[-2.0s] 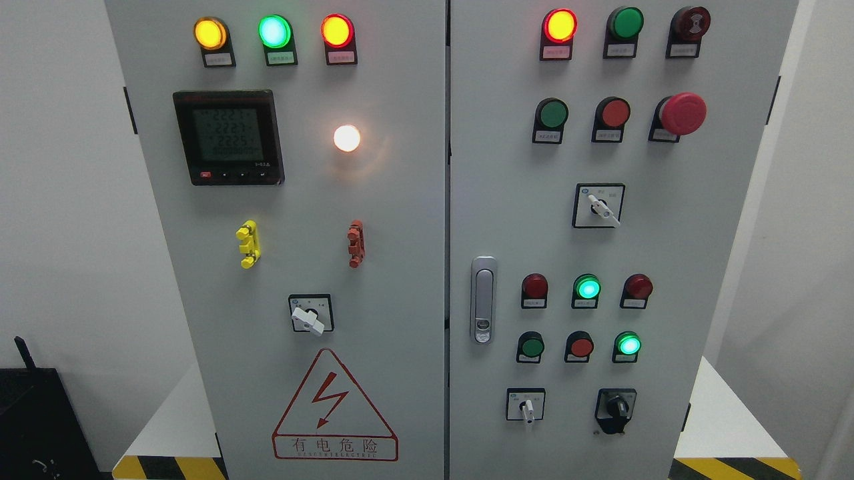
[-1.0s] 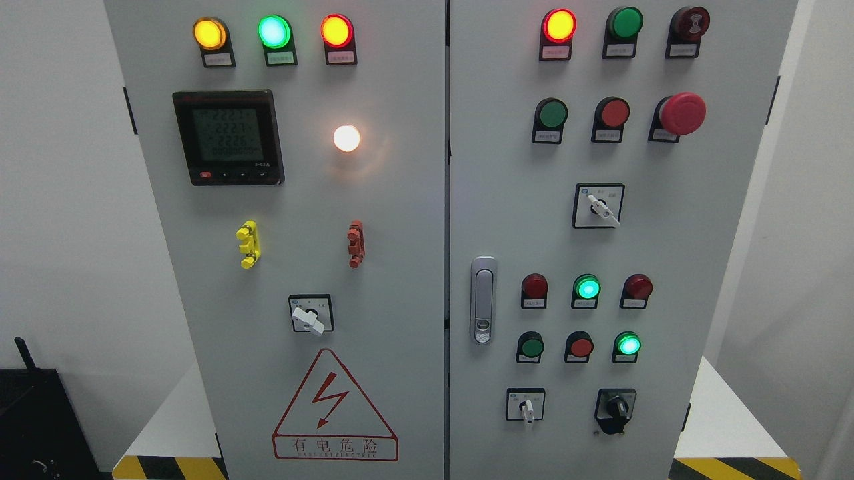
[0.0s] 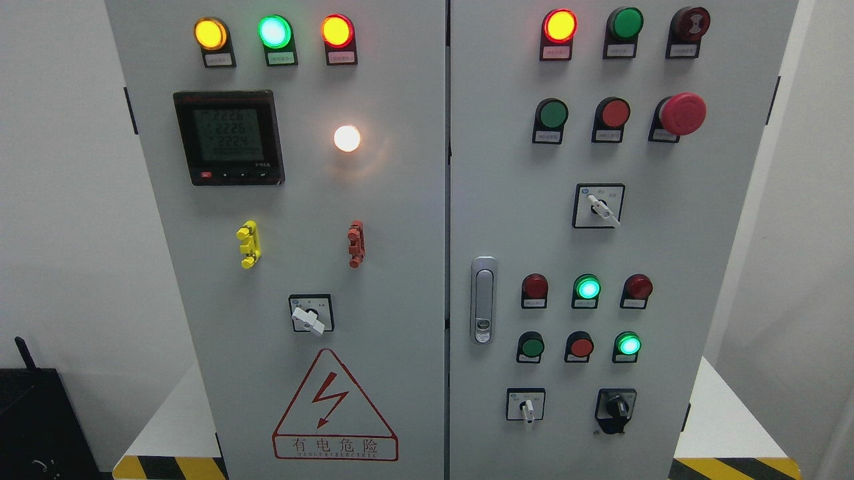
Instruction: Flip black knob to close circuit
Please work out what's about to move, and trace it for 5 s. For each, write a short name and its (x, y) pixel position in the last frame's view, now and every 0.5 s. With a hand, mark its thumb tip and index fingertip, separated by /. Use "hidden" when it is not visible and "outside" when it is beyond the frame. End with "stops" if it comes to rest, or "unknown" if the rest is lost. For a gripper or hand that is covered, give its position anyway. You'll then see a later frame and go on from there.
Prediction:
right robot hand: outside outside outside outside (621, 478)/(670, 463) (590, 467)/(644, 448) (589, 461)/(643, 443) (597, 457)/(651, 440) (604, 453)/(658, 437) (606, 449)/(659, 434) (607, 444)/(660, 431)

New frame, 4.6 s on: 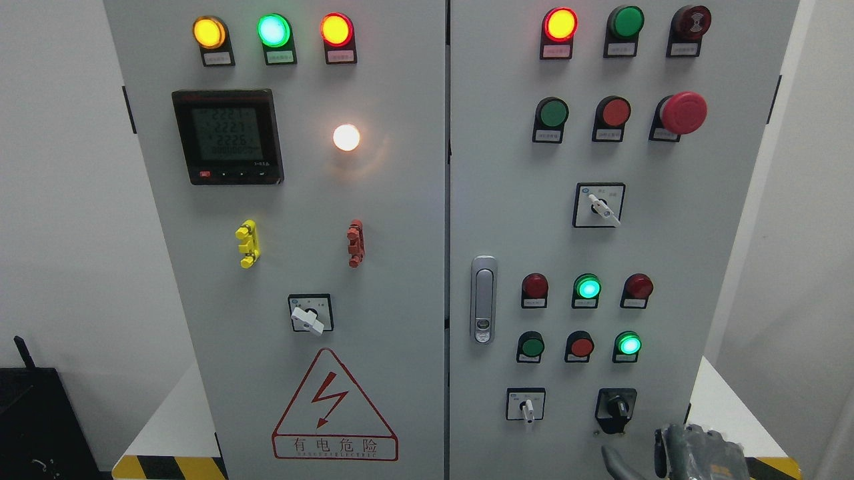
right robot hand: (606, 448)/(659, 433) (607, 443)/(660, 430) (609, 439)/(660, 427) (609, 433)/(660, 422) (603, 427)/(657, 415) (605, 423)/(658, 410) (607, 423)/(661, 411) (610, 425)/(665, 412) (614, 427)/(668, 413) stops

